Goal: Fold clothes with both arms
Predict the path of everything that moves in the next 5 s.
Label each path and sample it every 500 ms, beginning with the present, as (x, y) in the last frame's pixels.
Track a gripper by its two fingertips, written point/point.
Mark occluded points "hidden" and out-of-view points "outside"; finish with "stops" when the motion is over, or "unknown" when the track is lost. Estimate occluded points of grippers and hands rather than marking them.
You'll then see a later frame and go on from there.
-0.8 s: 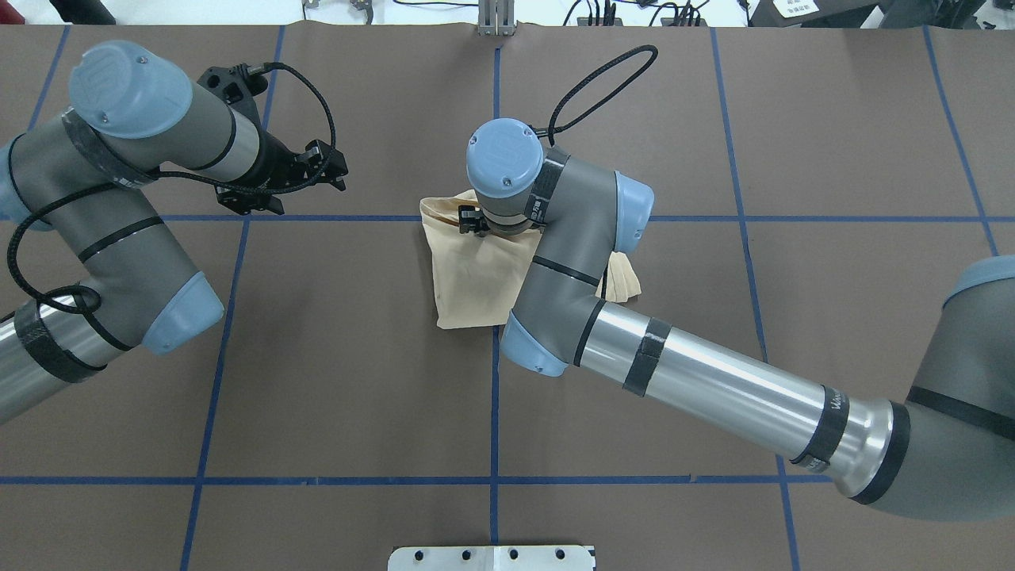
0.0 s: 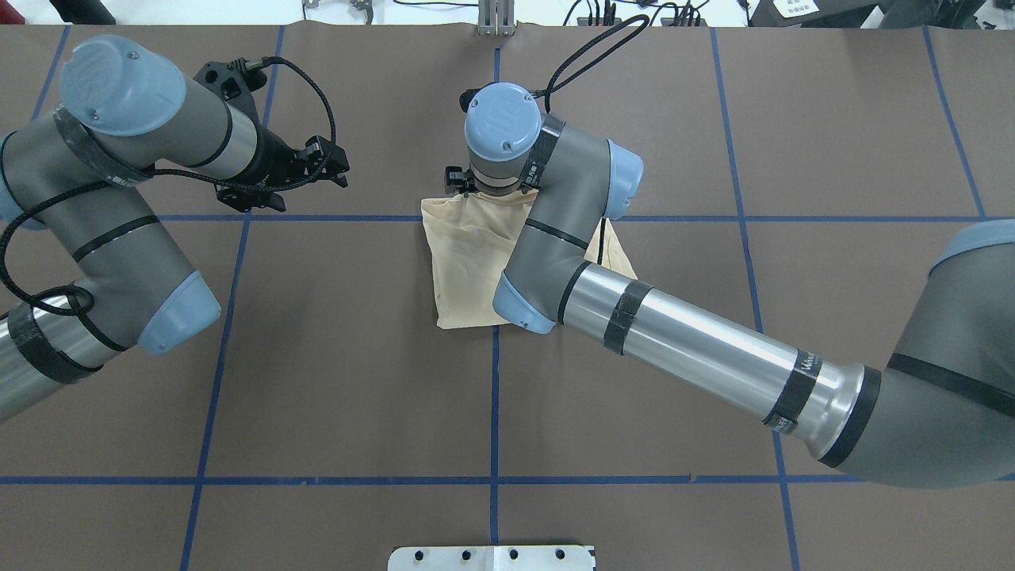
robot's left gripper: (286, 205)/(343, 183) (283, 203)/(340, 181) (283, 203)/(340, 181) (284, 203)/(341, 181) (284, 203)/(341, 181) (283, 202)/(339, 180) (281, 196)/(338, 174) (255, 178)/(314, 161) (122, 139)/(185, 134) outside outside
robot's right gripper: (468, 192)/(521, 188) (443, 174)/(498, 168) (477, 199)/(531, 193) (477, 199)/(529, 191) (471, 188)/(523, 180) (468, 177)/(519, 168) (465, 173)/(516, 164) (483, 138)/(538, 129) (605, 103)/(665, 92) (819, 101)/(877, 82) (984, 122)/outside

